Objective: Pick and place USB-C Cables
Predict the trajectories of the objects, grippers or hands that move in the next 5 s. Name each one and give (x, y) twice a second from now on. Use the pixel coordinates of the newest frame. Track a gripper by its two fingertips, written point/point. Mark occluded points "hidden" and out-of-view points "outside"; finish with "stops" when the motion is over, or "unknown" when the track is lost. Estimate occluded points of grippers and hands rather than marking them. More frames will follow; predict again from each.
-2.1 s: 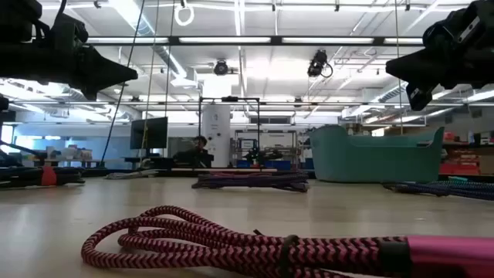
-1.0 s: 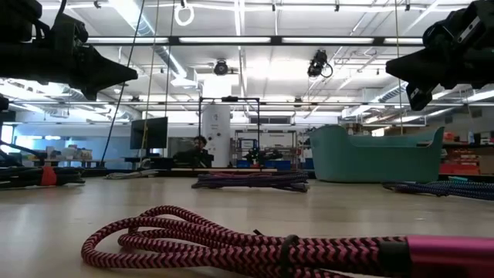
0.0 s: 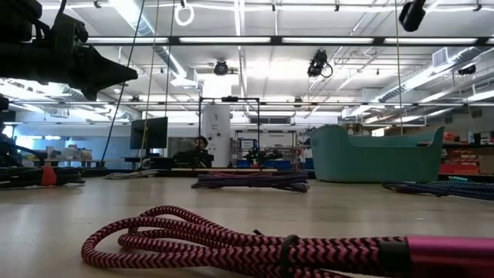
robot's right gripper: outside outside outside outside outside outside outside outside outside outside (365, 60)/(365, 64)

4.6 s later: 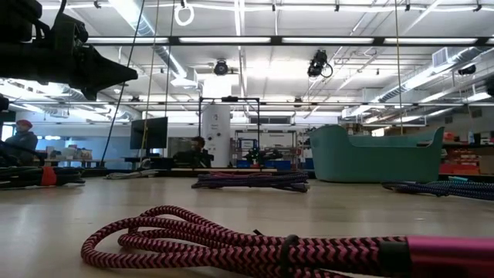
blue braided cable: (443, 189) (443, 189) (443, 189) (443, 189) (443, 189) (443, 189) (443, 189) (443, 189) (415, 157) (386, 124) (363, 115)
robot's right gripper: outside (343, 61)/(344, 64) (344, 122)/(346, 123) (334, 146)/(339, 149) (326, 122)/(336, 129) (343, 73)/(349, 81) (406, 111)/(407, 112) (430, 153)/(436, 158) (430, 201)/(443, 201) (405, 173)/(407, 173) (356, 99)/(357, 100)

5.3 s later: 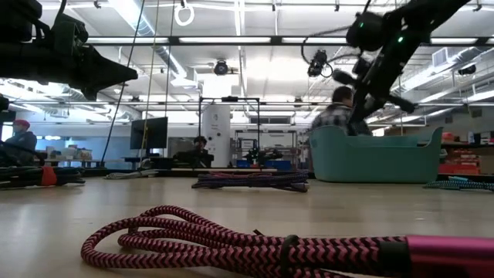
teal braided cable: (462, 185) (462, 185) (462, 185) (462, 185) (462, 185) (462, 185) (428, 161) (350, 103) (342, 112) hidden hidden
robot's right gripper: (349, 125)/(350, 125) (342, 150)/(346, 152) (339, 124)/(348, 128) (381, 113)/(389, 118) (488, 155)/outside (474, 193)/(488, 189) (467, 193)/(468, 193) (310, 85)/(311, 86) (346, 109)/(348, 109) (359, 160)/(362, 160) (349, 145)/(359, 147)

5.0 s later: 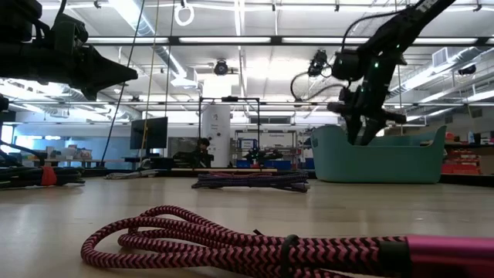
purple braided cable: (252, 182) (252, 182) (252, 182) (252, 182) (263, 155) (313, 114) (363, 114) hidden hidden hidden hidden
robot's left gripper: (136, 77)/(136, 76) (136, 77)/(136, 75) (136, 77)/(136, 75) (136, 75)/(136, 74) (136, 75)/(136, 73) (137, 73)/(137, 70) (136, 70)/(136, 69) (143, 55)/(143, 55) (168, 53)/(168, 53) (104, 76)/(105, 76) (62, 142)/(82, 136)
robot's right gripper: (349, 145)/(359, 147) (310, 94)/(319, 102) (263, 54)/(265, 70) (243, 154)/(249, 159) (258, 179)/(260, 179) (303, 93)/(305, 94) (364, 132)/(367, 133) (371, 165)/(376, 165) (355, 135)/(368, 137) (312, 89)/(322, 95) (306, 95)/(316, 101)

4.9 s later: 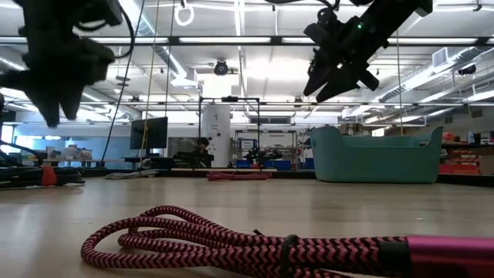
black cable with red strap: (39, 177) (52, 172) (116, 131) (215, 39) (243, 24) (329, 78) (383, 132) hidden hidden hidden hidden
robot's left gripper: (58, 126)/(74, 121) (63, 181)/(79, 182) (174, 125)/(176, 123) (247, 16)/(248, 13) (255, 14)/(256, 9) (234, 60)/(240, 43) (230, 65)/(235, 51) (230, 64)/(235, 50) (201, 95)/(211, 85) (140, 138)/(151, 138) (130, 168)/(143, 172)
robot's right gripper: (306, 95)/(317, 101) (304, 84)/(315, 92) (308, 72)/(315, 83) (245, 10)/(253, 38) (232, 9)/(238, 26) (317, 80)/(321, 83) (377, 137)/(381, 137) (383, 149)/(396, 146) (306, 107)/(317, 114) (277, 72)/(288, 86) (273, 73)/(286, 89)

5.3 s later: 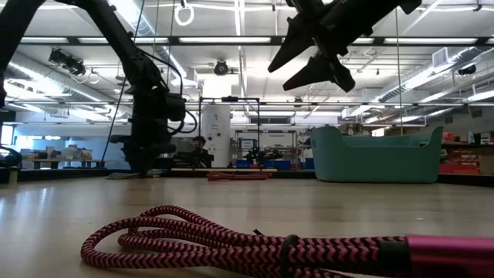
light grey cable: (134, 175) (173, 147) (228, 82) (255, 46) (317, 65) (371, 113) hidden hidden hidden hidden hidden
robot's left gripper: (136, 174)/(141, 175) (174, 156)/(174, 155) (239, 79)/(239, 78) (265, 37)/(265, 36) (267, 43)/(266, 25) (255, 52)/(255, 33) (180, 75)/(183, 67) (141, 97)/(144, 92) (59, 112)/(59, 106) outside outside
robot's right gripper: (271, 71)/(284, 88) (276, 47)/(287, 66) (266, 47)/(280, 72) (257, 20)/(261, 34) (313, 39)/(314, 41) (360, 109)/(361, 109) (374, 151)/(377, 150) (342, 116)/(352, 118) (288, 78)/(296, 88) (281, 86)/(289, 97) (281, 87)/(289, 97)

